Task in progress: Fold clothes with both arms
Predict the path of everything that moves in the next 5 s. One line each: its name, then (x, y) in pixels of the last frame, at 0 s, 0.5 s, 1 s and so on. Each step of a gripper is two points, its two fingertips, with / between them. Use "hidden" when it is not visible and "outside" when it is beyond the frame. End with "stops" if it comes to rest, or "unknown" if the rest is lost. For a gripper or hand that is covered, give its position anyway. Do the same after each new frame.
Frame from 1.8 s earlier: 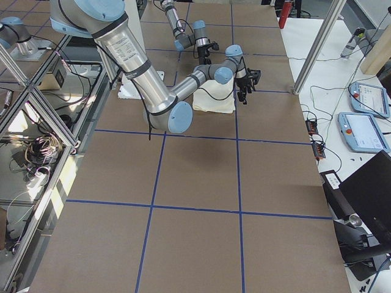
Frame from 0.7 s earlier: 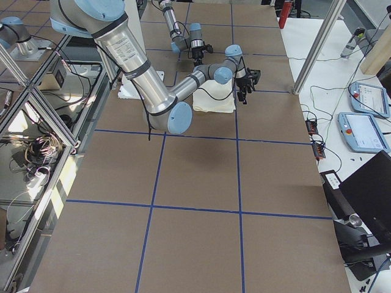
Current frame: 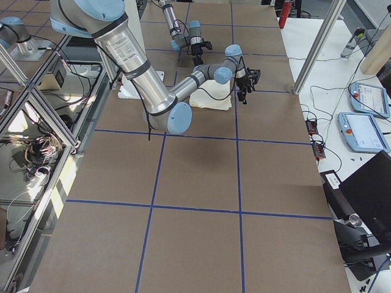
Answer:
robot's left gripper: (200, 74)/(200, 74) (206, 68)/(202, 65) (208, 69)/(206, 65) (201, 74)/(200, 70) (197, 76)/(196, 73) (197, 76)/(196, 73) (198, 74)/(197, 71) (207, 65)/(207, 64) (211, 50)/(210, 52) (218, 27)/(214, 33) (226, 5)/(220, 12)
robot's right gripper: (250, 94)/(245, 104) (249, 94)/(245, 104) (249, 94)/(245, 104) (249, 93)/(245, 104) (249, 93)/(245, 104) (248, 93)/(244, 103) (248, 93)/(244, 103) (246, 93)/(243, 104) (244, 98)/(245, 110) (242, 112)/(247, 125) (232, 147)/(236, 164)

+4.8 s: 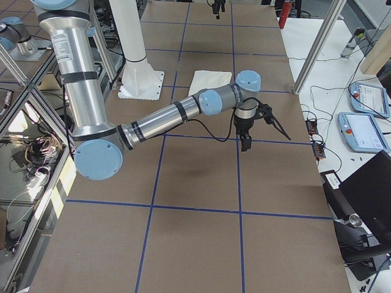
robot's left gripper: (223, 15)/(218, 21) outside/(222, 1) outside outside outside outside stops
robot's right gripper: (239, 133)/(244, 148) (217, 166)/(218, 184) (199, 179)/(196, 199) (198, 176)/(195, 196) (195, 177)/(192, 197) (187, 181)/(186, 202) (186, 182)/(187, 202) (186, 182)/(186, 202) (187, 181)/(187, 202) stops

